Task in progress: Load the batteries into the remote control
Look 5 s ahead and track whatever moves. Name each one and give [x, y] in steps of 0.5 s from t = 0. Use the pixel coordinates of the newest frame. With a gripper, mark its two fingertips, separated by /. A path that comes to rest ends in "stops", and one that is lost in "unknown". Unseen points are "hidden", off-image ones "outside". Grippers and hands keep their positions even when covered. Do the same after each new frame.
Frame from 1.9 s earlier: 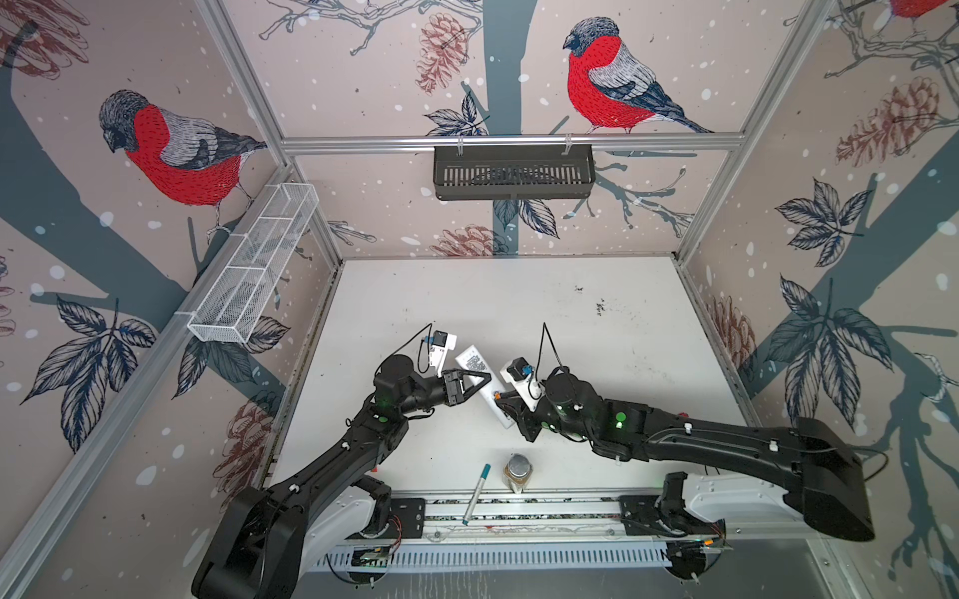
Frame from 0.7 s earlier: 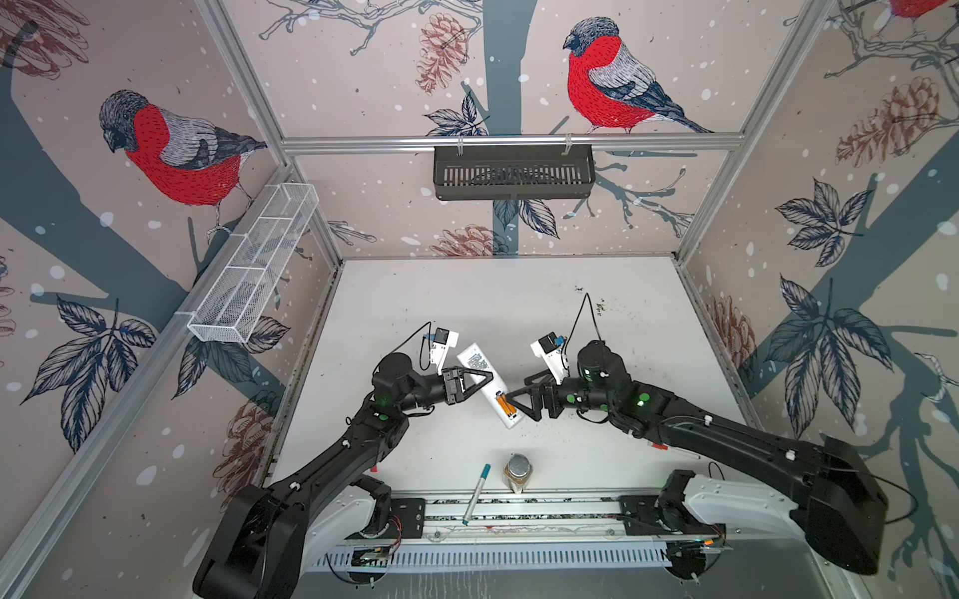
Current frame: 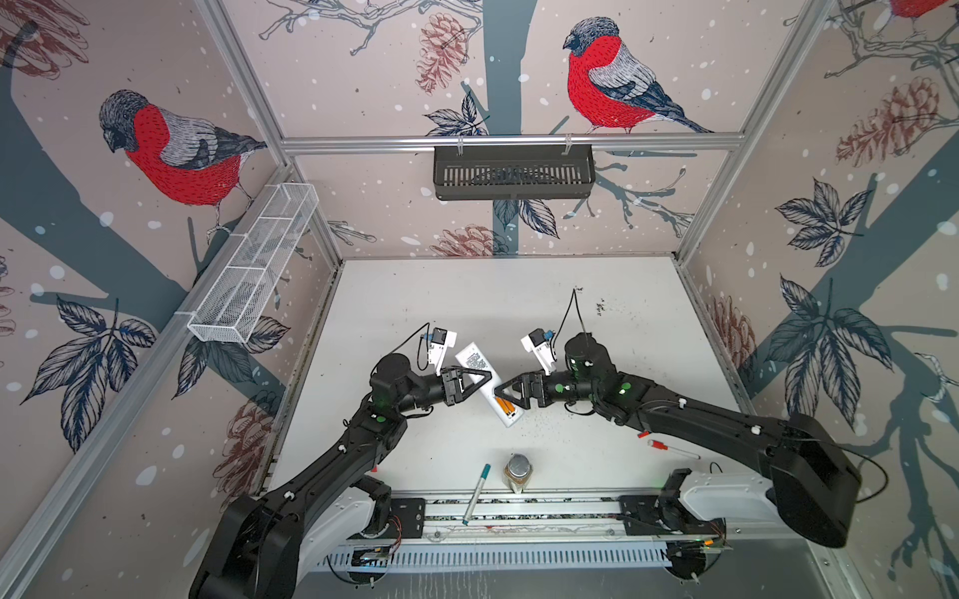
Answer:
white remote control: [489, 385] [489, 385] [484, 383] [480, 379] [473, 374] [472, 373] [472, 373] [476, 373] [481, 376] [487, 376] [490, 376]
orange battery: [505, 404] [505, 404] [501, 401] [496, 397] [490, 392] [489, 391] [490, 390] [491, 389] [496, 393] [504, 394] [507, 394]
robot's left gripper: [488, 375]/[491, 375] [488, 375]/[490, 375] [485, 373]/[487, 373] [480, 369]/[483, 369] [472, 365]/[475, 364] [471, 366]/[474, 365] [471, 364]/[474, 364] [474, 366]/[478, 366] [479, 369]/[483, 368] [486, 369]/[489, 368] [491, 368]/[494, 366]
robot's right gripper: [496, 392]/[512, 387] [497, 397]/[513, 393] [500, 402]/[511, 398] [505, 403]/[519, 396] [555, 391]/[580, 391] [563, 403]/[587, 402] [556, 402]/[572, 399] [553, 394]/[563, 393] [548, 388]/[556, 386] [521, 384]/[529, 380] [507, 381]/[515, 376]

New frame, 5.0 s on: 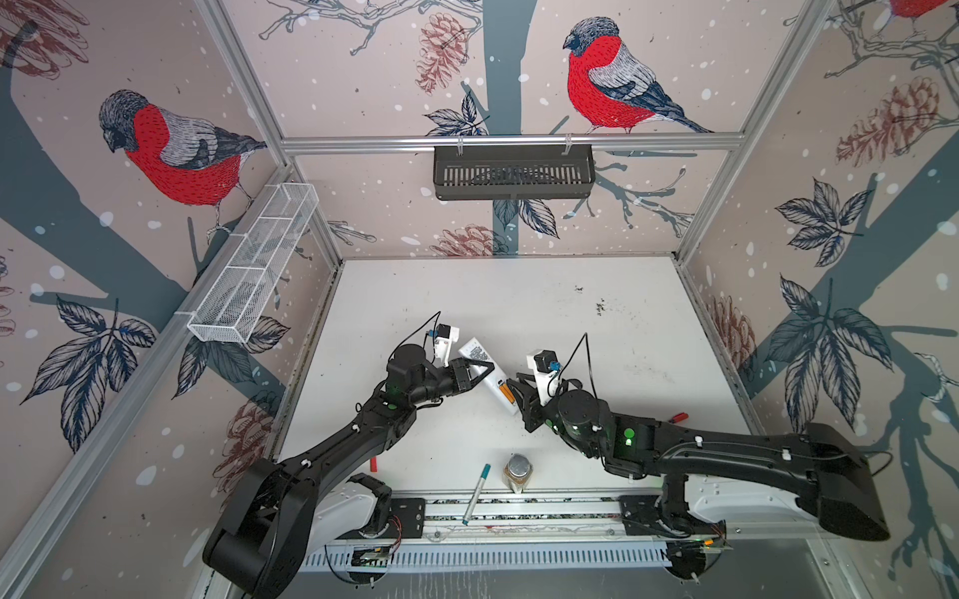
robot's right gripper: [508, 382]/[516, 376] [503, 379]/[511, 373] [502, 381]/[510, 375] [502, 383]/[510, 377] [498, 389]/[514, 377] [521, 377]/[547, 359] [516, 392]/[539, 375] [508, 397]/[525, 381] [507, 397]/[512, 388] [501, 403]/[503, 392] [504, 401]/[504, 396]

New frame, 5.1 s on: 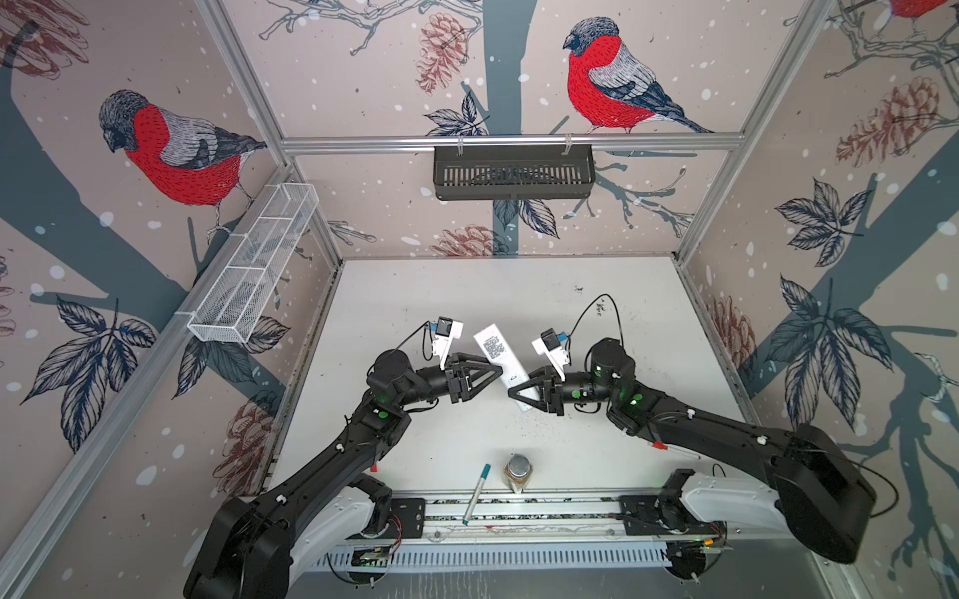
white remote control: [506, 367] [537, 354] [544, 357] stops
robot's left gripper: [496, 363]/[501, 370] [467, 357]/[488, 358] [460, 366]/[483, 365] [458, 369]/[481, 368] [458, 368]/[480, 367] [436, 341]/[468, 338] [391, 336]/[429, 332] [368, 354]/[405, 347] [362, 342]/[399, 334] stops
robot's right gripper: [508, 393]/[509, 388] [532, 374]/[539, 372] [555, 376]/[564, 376] [544, 372]/[560, 372] [537, 368]/[561, 367] [578, 347]/[617, 346] [623, 333]/[664, 339] [624, 329]/[662, 334] [629, 330]/[668, 336] [646, 332]/[684, 344] [644, 332]/[682, 343]

